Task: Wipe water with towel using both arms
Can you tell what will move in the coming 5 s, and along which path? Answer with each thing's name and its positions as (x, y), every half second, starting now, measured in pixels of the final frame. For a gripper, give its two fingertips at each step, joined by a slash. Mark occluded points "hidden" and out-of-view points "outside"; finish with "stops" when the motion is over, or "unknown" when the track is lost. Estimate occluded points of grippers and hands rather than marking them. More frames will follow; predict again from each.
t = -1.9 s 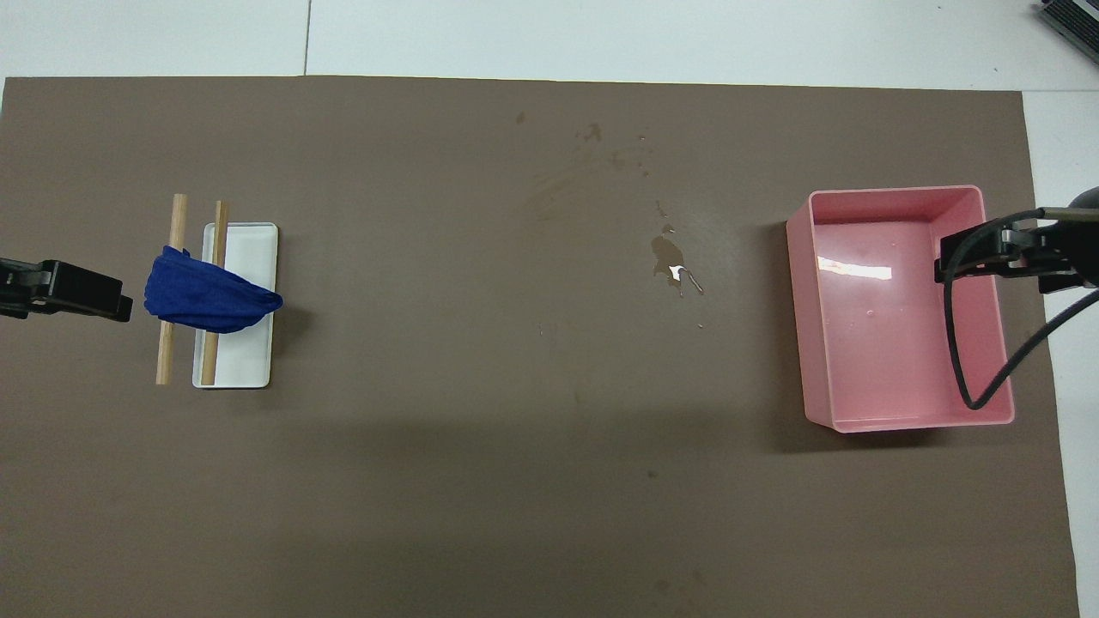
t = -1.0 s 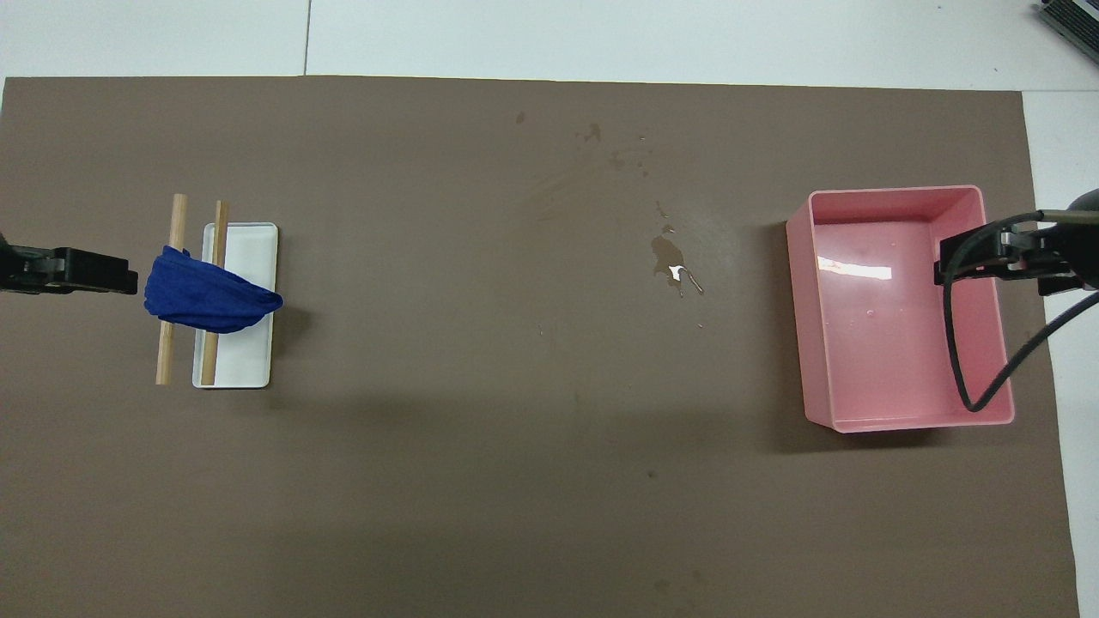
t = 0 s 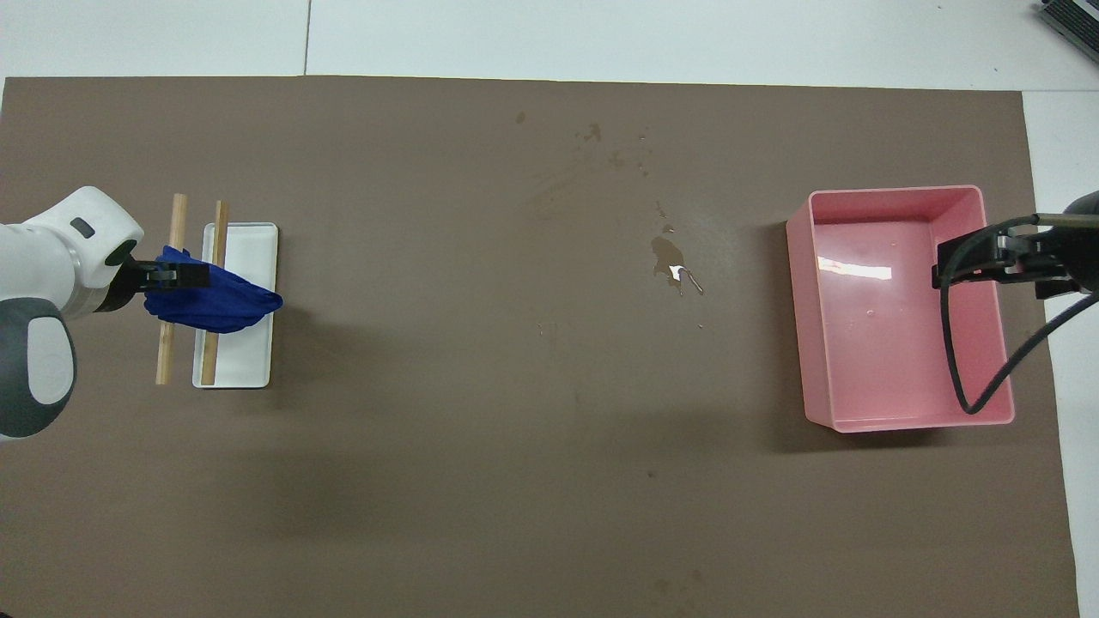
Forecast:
blue towel: (208, 294) (208, 293) (206, 291) (199, 289) (211, 297) (316, 300) (398, 286) (466, 276) (499, 270) (501, 258) (498, 259)
robot's left gripper: (200, 275)/(132, 277) (188, 275)/(152, 276) (179, 273)/(154, 274) (164, 272)/(152, 272) (166, 261)/(155, 266) (282, 277)/(276, 289) (360, 253)/(363, 266) (436, 267)/(440, 280) (464, 261)/(468, 274) (470, 245)/(475, 259) (474, 246)/(480, 260)
robot's right gripper: (1037, 287)/(939, 278) (1036, 289)/(938, 280) (1037, 292)/(938, 283) (1036, 293)/(937, 284) (1033, 293)/(935, 285) (929, 299)/(835, 280) (756, 294)/(675, 261) (616, 300)/(557, 227) (551, 280)/(523, 186) (526, 310)/(505, 222) (519, 275)/(513, 250)

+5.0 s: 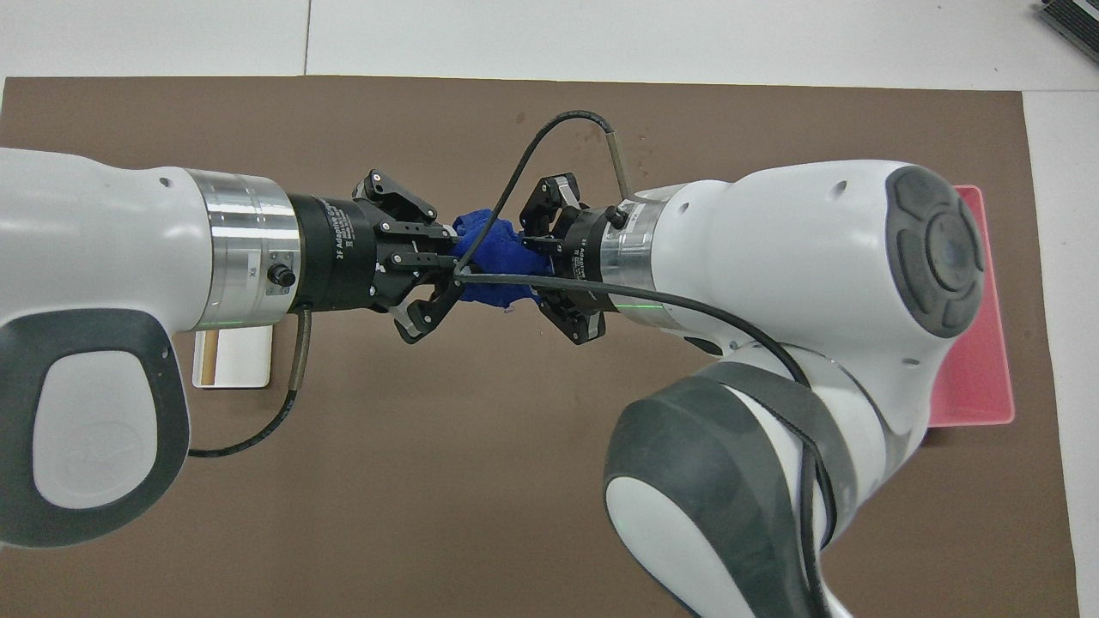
blue towel: (498, 259) (510, 252) (588, 222) (624, 181) (638, 208) (670, 266) (709, 313) (759, 344) (846, 359) (897, 379) (883, 383)
robot's left gripper: (474, 246)/(479, 260) (471, 238)/(483, 270) (411, 197)/(426, 296) (320, 203)/(274, 280) (220, 274)/(130, 295) (178, 294)/(86, 294) (168, 302)/(74, 300) (157, 298)/(64, 301) (157, 298)/(65, 301) (159, 300)/(66, 302) (149, 300)/(55, 304)
robot's right gripper: (519, 276)/(513, 249) (529, 263)/(525, 248) (615, 219)/(606, 206) (652, 167)/(643, 159) (654, 197)/(645, 192) (673, 275)/(664, 270) (717, 337)/(708, 332) (753, 370)/(742, 364) (872, 349)/(860, 343) (930, 368)/(920, 364) (946, 367)/(895, 352)

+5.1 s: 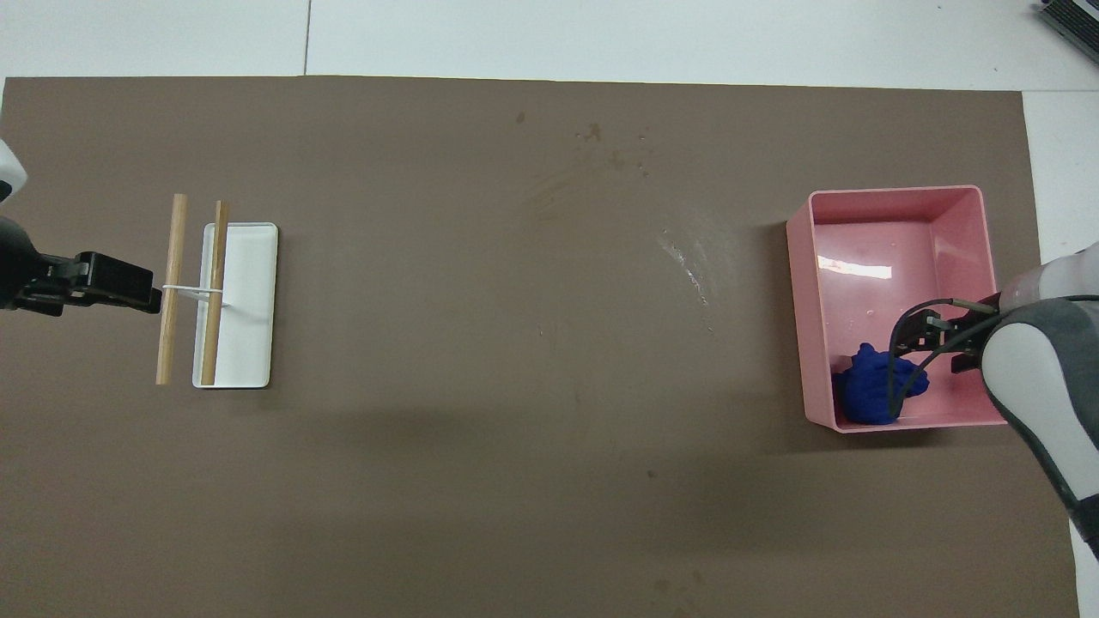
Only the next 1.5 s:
robot's right gripper: (954, 362)/(897, 347) (1056, 291)/(969, 276) (1067, 278)/(966, 270) (1054, 293)/(953, 285)

